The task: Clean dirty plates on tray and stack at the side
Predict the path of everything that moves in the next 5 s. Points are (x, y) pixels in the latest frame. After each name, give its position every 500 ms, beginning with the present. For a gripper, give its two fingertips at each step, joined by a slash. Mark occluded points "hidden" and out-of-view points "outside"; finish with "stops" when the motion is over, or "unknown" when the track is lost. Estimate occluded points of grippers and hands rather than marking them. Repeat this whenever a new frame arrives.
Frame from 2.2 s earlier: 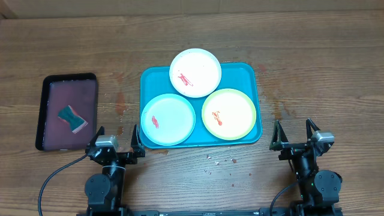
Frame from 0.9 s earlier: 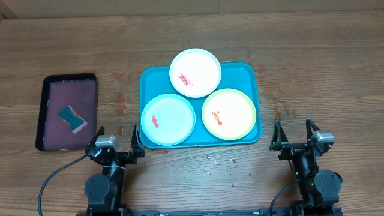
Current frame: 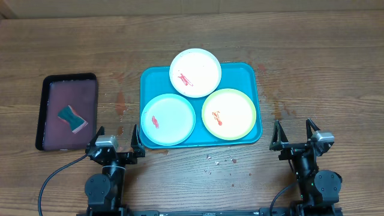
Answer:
robot's left gripper: (104, 128)/(135, 126) (104, 128)/(135, 126) (104, 128)/(135, 126) (104, 128)/(135, 126) (120, 121)/(142, 124) (81, 109)/(120, 105) (46, 108)/(75, 84) (60, 132)/(80, 111) (73, 133)/(92, 114) (80, 125)/(80, 124) (63, 127)/(84, 108)

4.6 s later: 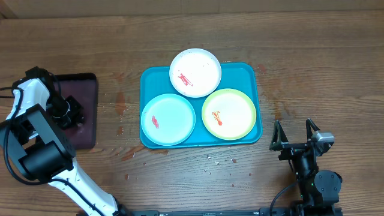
green and pink sponge: (73, 119) (73, 118) (71, 116) (71, 117) (71, 118) (70, 118) (72, 122) (58, 109) (56, 95) (70, 88) (155, 98)
robot's left gripper: (78, 126)/(82, 122) (63, 124)/(81, 108) (58, 120)/(78, 101) (64, 113)/(69, 109) (68, 134)/(83, 121) (62, 128)/(83, 110) (71, 115)/(72, 115) (58, 106)/(58, 106) (53, 97)/(53, 97) (55, 81)/(55, 81) (160, 91)/(161, 91)

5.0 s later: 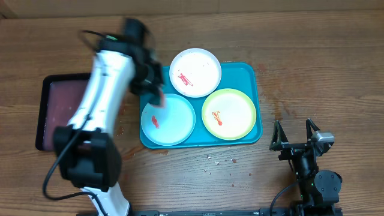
green and pink sponge: (155, 98) (172, 119) (171, 120) (171, 120) (171, 120) (171, 120) (171, 120) (171, 120) (171, 120) (171, 121) (165, 122)
robot's left gripper: (160, 91)/(161, 91) (172, 113)/(173, 113) (165, 96)/(177, 93) (106, 90)/(139, 74) (107, 97)/(140, 81) (120, 101)/(143, 91) (125, 107)/(146, 98) (126, 109)/(147, 101) (149, 112)/(164, 106) (165, 114)/(176, 110) (167, 121)/(168, 121)
robot's right gripper: (277, 121)/(306, 120) (277, 121)/(306, 120) (277, 121)/(306, 120) (273, 128)/(298, 113) (279, 103)/(310, 96) (217, 85)/(226, 86) (190, 100)/(198, 99) (190, 108)/(198, 107) (193, 112)/(196, 112) stops

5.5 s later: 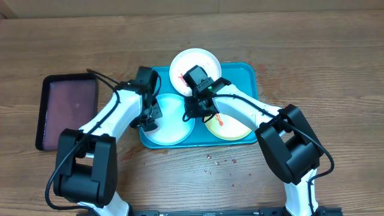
green and pink sponge: (150, 122) (159, 111) (146, 114) (116, 117) (77, 131) (71, 134) (72, 134) (73, 133) (75, 132) (77, 130) (80, 128)
light blue plate: (167, 119) (167, 119) (167, 118) (166, 106) (164, 79) (168, 76) (213, 66) (270, 70) (292, 80) stops
robot's left gripper: (146, 119)/(146, 119) (161, 106)/(161, 106) (141, 119)/(141, 119) (111, 98)/(111, 98) (63, 126)/(63, 126) (64, 130)/(64, 130) (64, 130)/(64, 130) (67, 128)/(67, 128) (68, 127)/(68, 127) (68, 127)/(68, 126) (72, 123)/(72, 123)
robot's right gripper: (192, 112)/(197, 111) (192, 112)/(196, 111) (192, 112)/(195, 111) (195, 100)/(196, 100) (192, 73)/(192, 73) (182, 68)/(182, 68) (232, 63)/(232, 63) (313, 79)/(313, 79) (299, 78)/(308, 84) (221, 63)/(239, 63) (208, 77)/(219, 74)

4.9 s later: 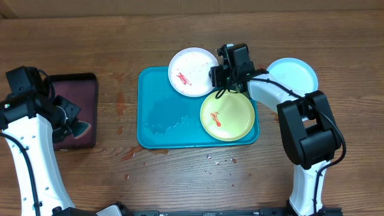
green and pink sponge: (80, 128) (79, 128) (81, 127) (87, 126) (96, 123) (106, 120) (106, 120) (114, 117) (138, 113) (161, 111) (160, 113)
white plate: (194, 72) (172, 92) (172, 92) (173, 92) (175, 91) (177, 91) (176, 92) (172, 102) (169, 109) stops
robot's left gripper: (72, 123)/(72, 123) (72, 123)/(72, 122) (72, 122)/(72, 122) (82, 118)/(82, 117) (102, 113)/(102, 113) (102, 113)/(102, 113) (102, 113)/(102, 113) (107, 111)/(107, 111) (142, 101)/(142, 101) (159, 102)/(159, 102) (167, 108)/(167, 108)
robot's right gripper: (210, 74)/(224, 72) (187, 96)/(201, 89) (185, 78)/(199, 71) (184, 83)/(193, 78) (181, 88)/(192, 82) (188, 70)/(200, 63) (189, 81)/(198, 75) (197, 91)/(197, 91) (193, 104)/(194, 104) (196, 108)/(196, 108) (195, 108)/(195, 108)

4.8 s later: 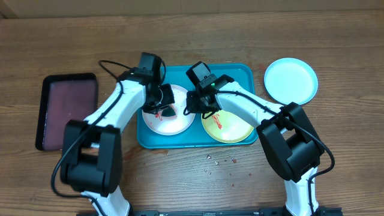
green and pink sponge: (167, 110) (149, 117) (152, 108) (165, 109) (142, 110) (92, 114) (69, 125) (73, 127) (74, 127) stops
white plate: (169, 110) (167, 110) (166, 111) (166, 111) (166, 112) (165, 104) (158, 86) (172, 80) (225, 69) (286, 71) (291, 81)
robot's left gripper: (168, 105)/(168, 104) (144, 115)/(144, 115) (163, 96)/(163, 96) (172, 103)/(172, 103) (136, 109)/(136, 109) (93, 103)/(93, 102) (64, 122)/(64, 122) (67, 123)/(67, 122) stops
robot's right gripper: (195, 108)/(195, 108) (194, 108)/(194, 108) (194, 108)/(194, 108) (194, 108)/(194, 108) (193, 109)/(193, 109) (195, 102)/(195, 102) (185, 71)/(185, 71) (200, 54)/(200, 54) (244, 68)/(244, 68) (325, 81)/(325, 81) (295, 80)/(300, 84)

